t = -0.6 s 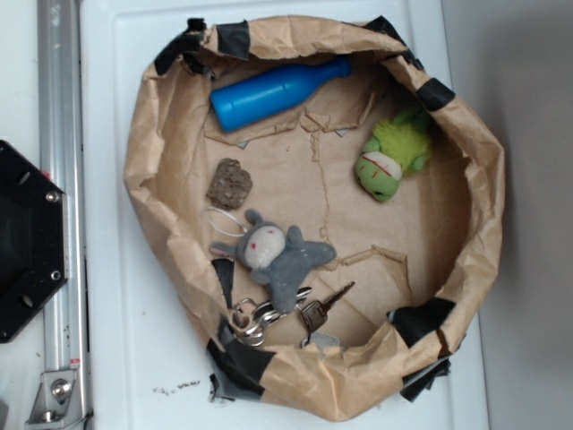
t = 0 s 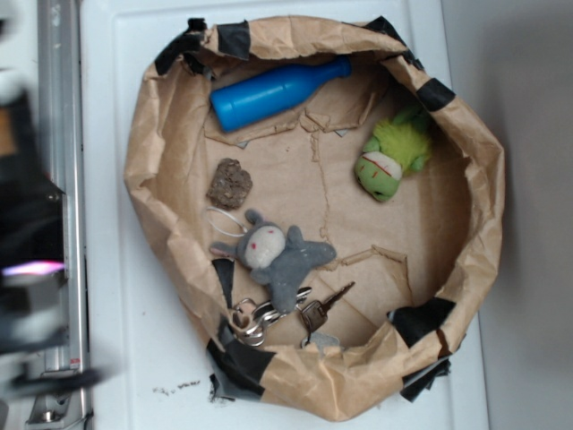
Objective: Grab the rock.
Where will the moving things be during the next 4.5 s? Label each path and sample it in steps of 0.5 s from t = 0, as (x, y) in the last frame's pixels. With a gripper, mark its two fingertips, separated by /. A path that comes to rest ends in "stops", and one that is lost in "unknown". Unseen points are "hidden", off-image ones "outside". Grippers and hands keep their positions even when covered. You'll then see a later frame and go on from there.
gray plush bunny: (280, 257) (280, 257) (280, 257) (280, 257) (282, 256) (283, 256) (285, 255) (289, 252) (294, 248) (302, 241)
robot's right gripper: (21, 149)/(39, 299) (251, 133)/(271, 239) (240, 123)/(249, 221) (241, 121)/(249, 219) (230, 131)/(221, 218) (232, 144)/(210, 226) (248, 140)/(228, 217) (261, 120)/(246, 194) (258, 121)/(250, 181) (257, 115)/(250, 181)

